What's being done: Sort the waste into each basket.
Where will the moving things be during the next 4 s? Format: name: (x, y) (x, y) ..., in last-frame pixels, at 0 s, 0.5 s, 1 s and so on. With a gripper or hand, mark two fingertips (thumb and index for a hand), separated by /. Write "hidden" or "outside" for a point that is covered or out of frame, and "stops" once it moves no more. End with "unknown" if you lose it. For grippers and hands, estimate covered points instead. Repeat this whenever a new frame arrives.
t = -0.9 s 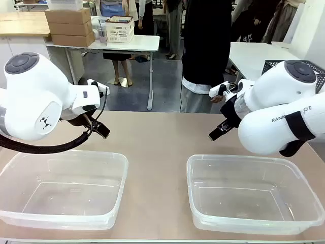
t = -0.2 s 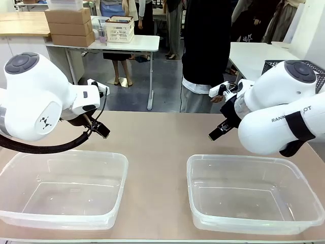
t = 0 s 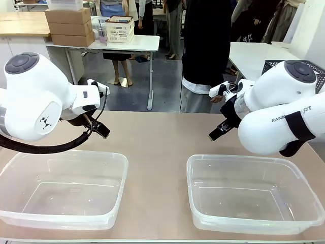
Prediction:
dark gray perforated basket: (295, 81) (295, 81) (295, 81) (294, 80) (283, 97) (272, 115) (267, 126) stops
hand on the left: (222, 99)/(215, 102) (221, 99)/(215, 102) (222, 100)/(217, 103) (192, 111)/(187, 115) (184, 108)/(181, 113) (207, 102)/(204, 112) (231, 96)/(227, 111) (237, 98)/(230, 109) (252, 104)/(244, 108)
hand on the right: outside outside outside (274, 65)/(279, 64) (279, 81)/(288, 79) (279, 97)/(290, 96) (277, 108)/(288, 108) (271, 113)/(281, 115) (263, 118)/(270, 123)
robot's left gripper: (106, 137)/(88, 126) (105, 137)/(88, 126) (81, 122)/(58, 114) (73, 127)/(51, 120) outside outside outside outside outside
robot's right gripper: (227, 127)/(211, 138) (227, 126)/(211, 137) (267, 108)/(245, 122) (274, 111)/(251, 123) outside outside outside outside (215, 132)/(184, 121)

